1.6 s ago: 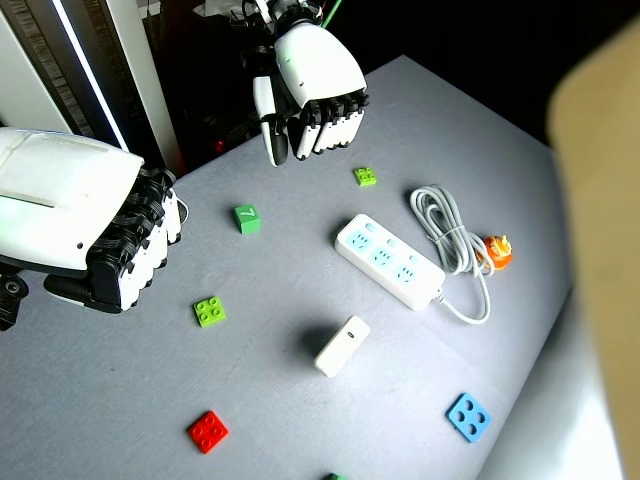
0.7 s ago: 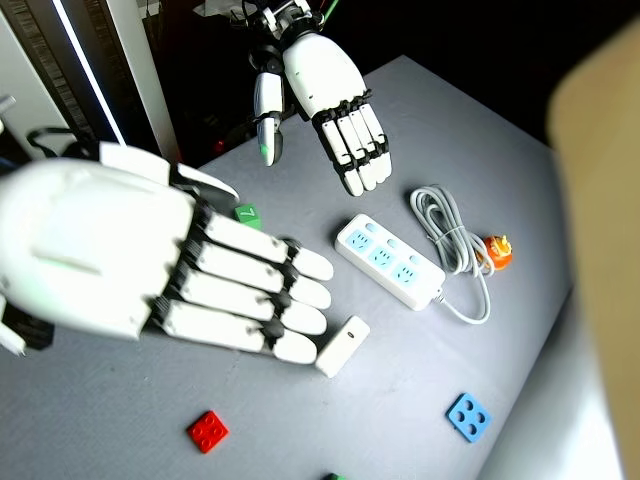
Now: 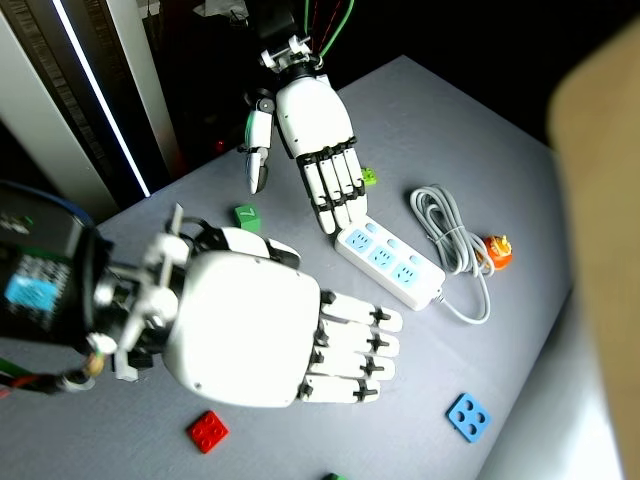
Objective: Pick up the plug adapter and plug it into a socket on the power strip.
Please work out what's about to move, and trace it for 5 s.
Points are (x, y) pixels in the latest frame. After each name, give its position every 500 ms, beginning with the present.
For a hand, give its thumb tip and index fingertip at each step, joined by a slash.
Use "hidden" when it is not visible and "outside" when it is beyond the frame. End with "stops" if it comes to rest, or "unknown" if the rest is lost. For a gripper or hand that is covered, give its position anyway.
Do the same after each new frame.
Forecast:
white plug adapter: hidden hidden hidden (342, 346) (342, 346) (342, 346) (341, 348) (339, 353) hidden hidden (408, 289)
left robot hand: (299, 261)/(401, 323) (313, 288)/(404, 340) (327, 315)/(408, 358) (335, 331)/(411, 369) (335, 332)/(414, 372) (335, 333)/(417, 374) (331, 336)/(390, 367) (330, 340)/(360, 360) (402, 282)/(437, 298) (421, 269)/(456, 285) (402, 276)/(437, 291)
right robot hand: (254, 193)/(329, 233) (262, 201)/(335, 238) (270, 208)/(341, 243) (275, 213)/(345, 246) stops

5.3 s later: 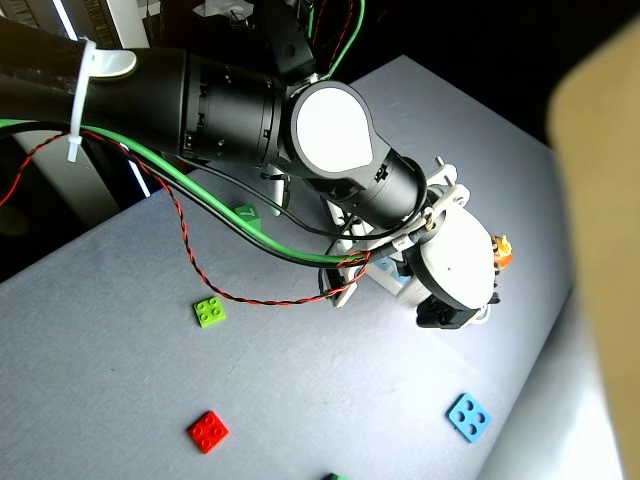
white plug adapter: (424, 275) (419, 268) (415, 269) stops
left robot hand: (416, 261)/(452, 277) (410, 255)/(443, 269) (406, 256)/(439, 270) (402, 253)/(435, 267) (406, 257)/(439, 271) (405, 257)/(438, 271) (403, 257)/(435, 271) (401, 256)/(433, 270) (400, 256)/(435, 271) (394, 251)/(452, 262) (377, 240)/(443, 254)
right robot hand: (277, 215)/(347, 248) (278, 215)/(347, 248) (278, 215)/(347, 248) (277, 215)/(347, 248) (278, 215)/(347, 248) (278, 215)/(347, 248) (278, 216)/(348, 248) (276, 216)/(347, 248) (280, 214)/(347, 248) (280, 214)/(347, 247) (296, 209)/(362, 234)

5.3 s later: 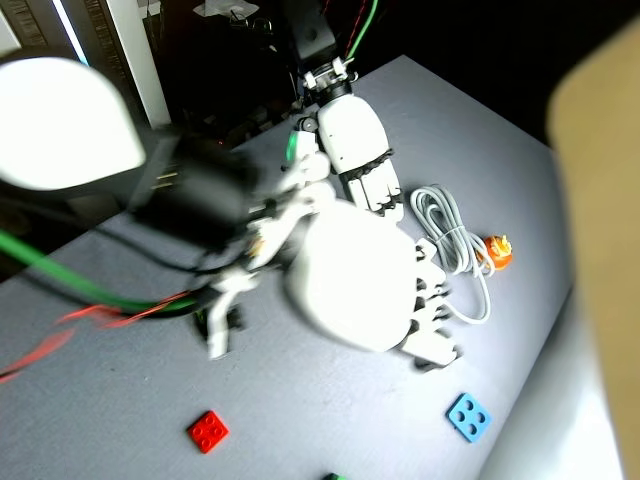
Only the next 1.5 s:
left robot hand: (365, 232)/(434, 249) (317, 240)/(373, 258) (270, 248)/(311, 268) (222, 256)/(250, 277)
right robot hand: (308, 205)/(374, 224) (309, 192)/(361, 204) (310, 179)/(349, 183) (311, 166)/(336, 163)

